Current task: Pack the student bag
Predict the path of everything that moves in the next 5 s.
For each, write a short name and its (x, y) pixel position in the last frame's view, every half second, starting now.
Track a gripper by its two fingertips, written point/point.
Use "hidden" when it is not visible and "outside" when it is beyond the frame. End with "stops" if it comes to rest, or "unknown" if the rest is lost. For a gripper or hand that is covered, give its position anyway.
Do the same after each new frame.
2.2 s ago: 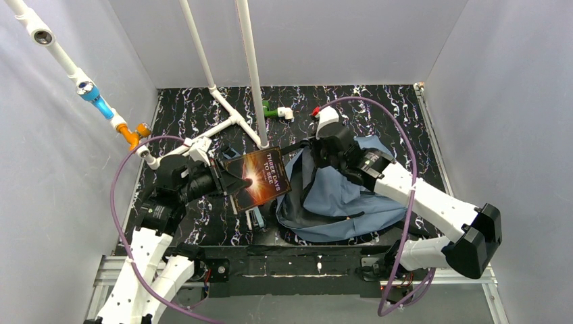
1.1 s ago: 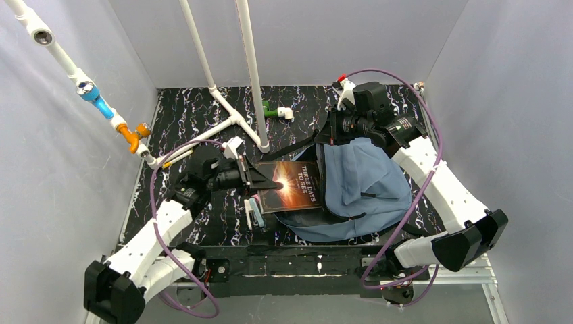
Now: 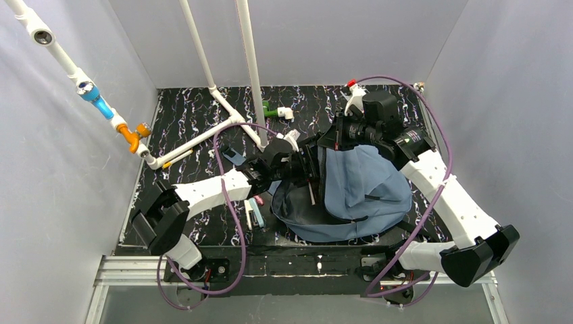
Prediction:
blue backpack: (343, 192) (343, 194) (343, 195) (342, 195) (340, 190) (339, 181) (341, 175) stops
light blue and white stapler: (254, 214) (254, 214) (254, 215) (253, 216) (253, 219) (251, 222) stops
pink highlighter: (256, 197) (256, 197) (256, 198) (256, 200) hidden (252, 207) (250, 214) stops
robot's left gripper: (321, 178)/(330, 174) (289, 183)/(309, 179) (308, 196)/(317, 196) (298, 198)/(306, 197) (301, 204)/(302, 204) (314, 195)/(314, 195) (316, 194)/(316, 194) (318, 192)/(318, 192) (318, 192)/(318, 192) (297, 195)/(307, 195) (322, 183)/(329, 185)
robot's right gripper: (319, 143)/(319, 143) (319, 148)/(319, 148) (294, 179)/(294, 179) (328, 160)/(355, 162) (353, 192)/(376, 204) (359, 142)/(379, 154) (375, 176)/(384, 184) (372, 179)/(380, 186) (367, 181)/(370, 185) (368, 184)/(368, 184) (369, 191)/(369, 191)

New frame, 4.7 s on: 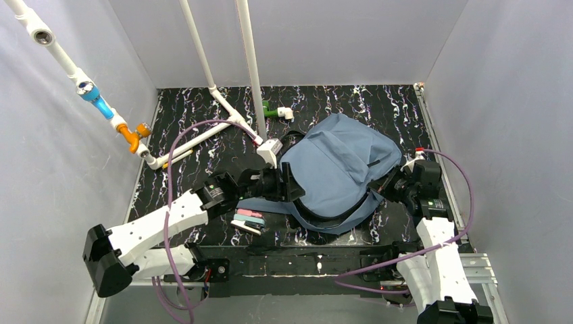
robot's left gripper: (292, 191)/(304, 192) (334, 180)/(340, 182) (353, 181)/(354, 181) (359, 182)/(360, 182) (332, 176)/(345, 180) (324, 203)/(334, 214) (340, 197)/(347, 204) (344, 197)/(345, 198) stops
robot's right gripper: (369, 185)/(369, 185) (368, 193)/(368, 193) (362, 197)/(362, 197) (342, 209)/(342, 209) (339, 206)/(339, 206) (338, 194)/(338, 194) (338, 193)/(338, 193) (338, 191)/(340, 193) (344, 183)/(358, 191) (363, 189)/(379, 203) (359, 197)/(373, 211)

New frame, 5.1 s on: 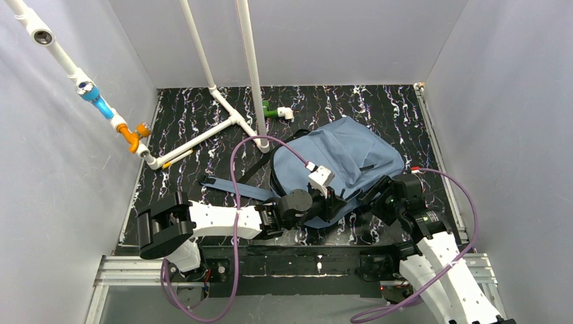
blue backpack: (335, 172) (339, 171) (344, 168) (347, 166) (351, 163) (355, 161) stops
robot's left gripper: (345, 200)/(346, 201) (337, 202)/(338, 203) (331, 202)/(333, 203) (342, 205)/(343, 206) (341, 206)/(343, 207) (323, 185)/(323, 185) (340, 192)/(347, 195) (340, 199)/(349, 203) (339, 205)/(348, 209) (339, 213)/(344, 215) (342, 215)/(346, 217)
robot's right gripper: (359, 196)/(373, 211) (377, 191)/(377, 191) (386, 179)/(394, 184) (368, 183)/(382, 194) (370, 196)/(370, 196) (394, 180)/(394, 180) (388, 174)/(400, 181) (365, 195)/(376, 205) (365, 199)/(366, 200) (360, 199)/(368, 209) (361, 207)/(362, 208)

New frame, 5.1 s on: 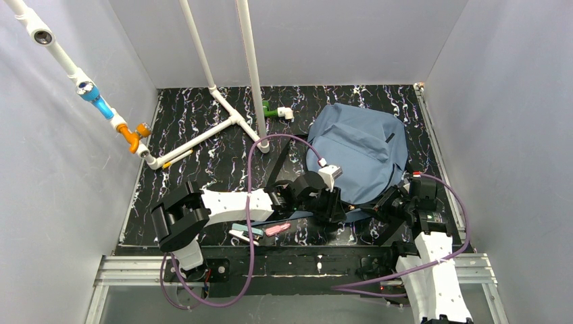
blue backpack: (356, 162) (356, 162) (356, 162) (356, 162) (356, 162) (357, 161) (358, 158) (360, 158) (360, 157) (363, 156) (364, 152)
pink highlighter: (278, 229) (278, 229) (278, 229) (278, 229) (278, 229) (278, 229) (278, 231) (278, 231) (281, 235) (285, 244) (286, 244)
robot's left gripper: (342, 216)/(346, 217) (333, 206)/(341, 210) (334, 203)/(343, 207) (340, 212)/(345, 214) (343, 211)/(346, 212) (343, 205)/(343, 205) (325, 197)/(325, 197) (342, 195)/(342, 195) (351, 203)/(351, 203) (319, 177)/(319, 177) (313, 157)/(313, 157)
robot's right gripper: (361, 206)/(362, 209) (361, 209)/(361, 209) (360, 209)/(360, 209) (360, 209)/(360, 209) (360, 209)/(360, 209) (361, 209)/(361, 209) (374, 204)/(374, 204) (372, 186)/(386, 199) (360, 190)/(367, 208) (379, 190)/(379, 190) (382, 189)/(382, 189)

